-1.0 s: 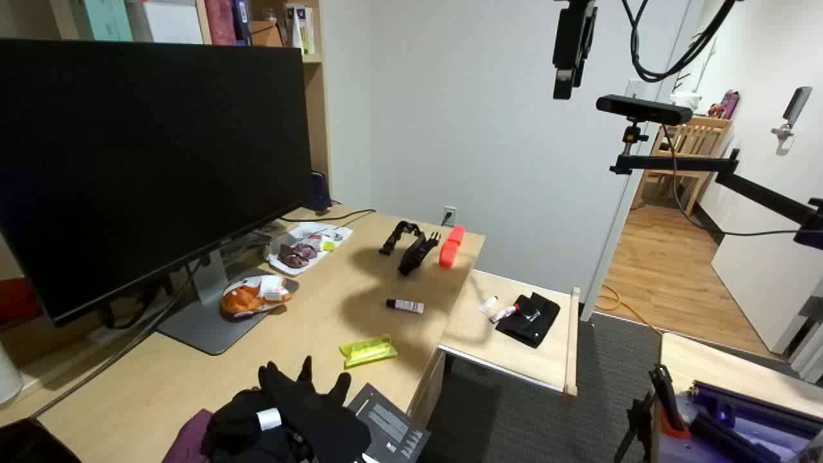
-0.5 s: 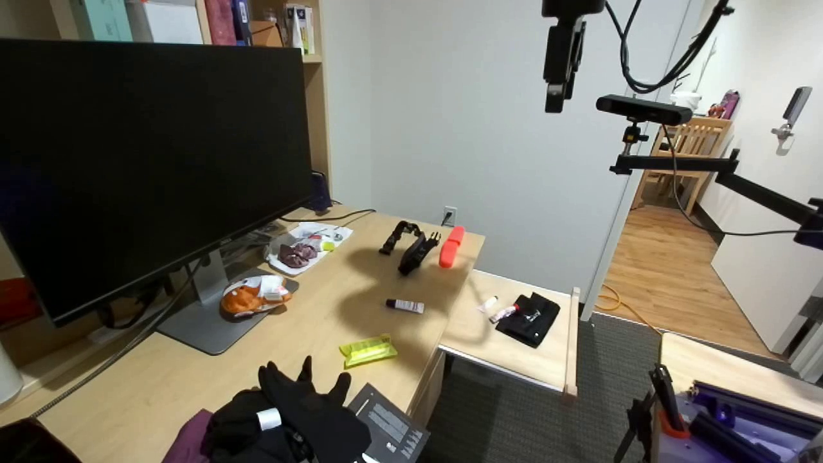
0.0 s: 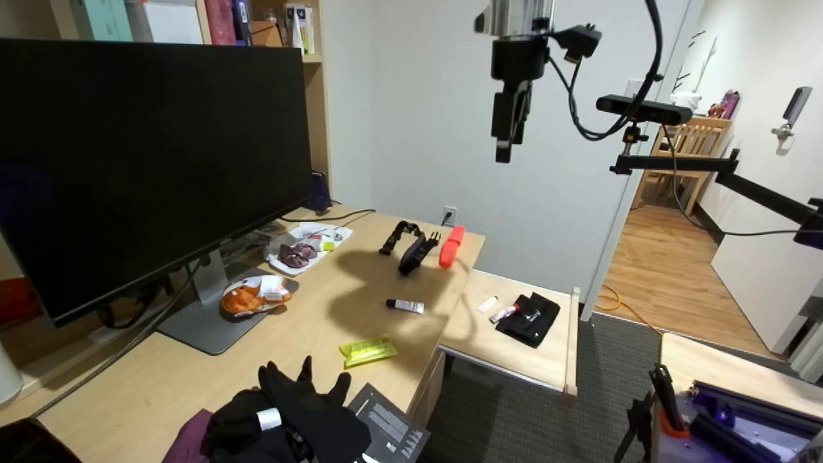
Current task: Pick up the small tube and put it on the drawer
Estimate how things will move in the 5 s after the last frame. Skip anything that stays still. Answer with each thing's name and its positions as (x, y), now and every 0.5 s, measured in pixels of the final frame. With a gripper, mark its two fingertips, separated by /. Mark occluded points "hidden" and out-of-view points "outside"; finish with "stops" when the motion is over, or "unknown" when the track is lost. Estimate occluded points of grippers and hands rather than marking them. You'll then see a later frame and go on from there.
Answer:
gripper: (516, 144)/(503, 161) (487, 193)/(477, 213) (486, 194)/(476, 214) (467, 219)/(460, 242) (438, 242)/(432, 266) (430, 255)/(421, 280) (434, 257)/(425, 281) (422, 268)/(413, 293) (406, 289)/(395, 314) (392, 295)/(377, 318) (377, 288)/(363, 305)

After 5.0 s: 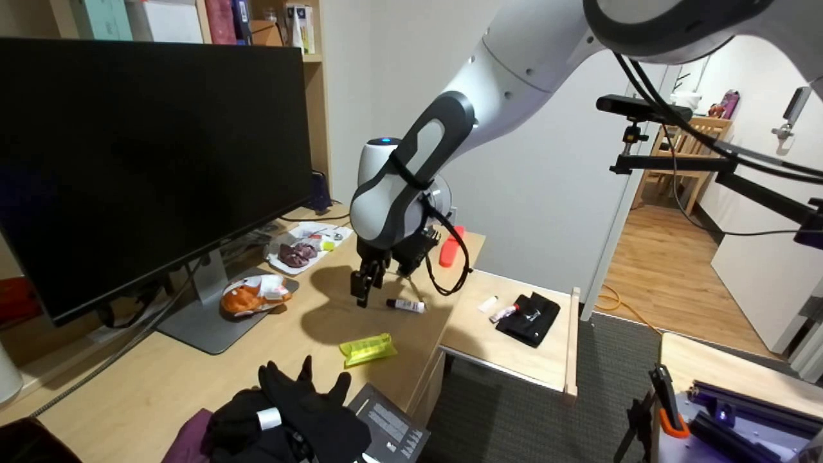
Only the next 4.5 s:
small white tube with black cap: (405, 305) (405, 305) (405, 305) (433, 299) (466, 293) (497, 287) (504, 292) (513, 310) (519, 322) (519, 326)
gripper: (377, 288)/(363, 305) (392, 285)/(374, 308) (395, 296)/(381, 318) (392, 300)/(386, 311) (412, 289)/(410, 295) (483, 289)/(484, 295) (486, 291)/(488, 297) (497, 311)/(498, 317) (501, 325)/(502, 331) (506, 309)/(513, 328)

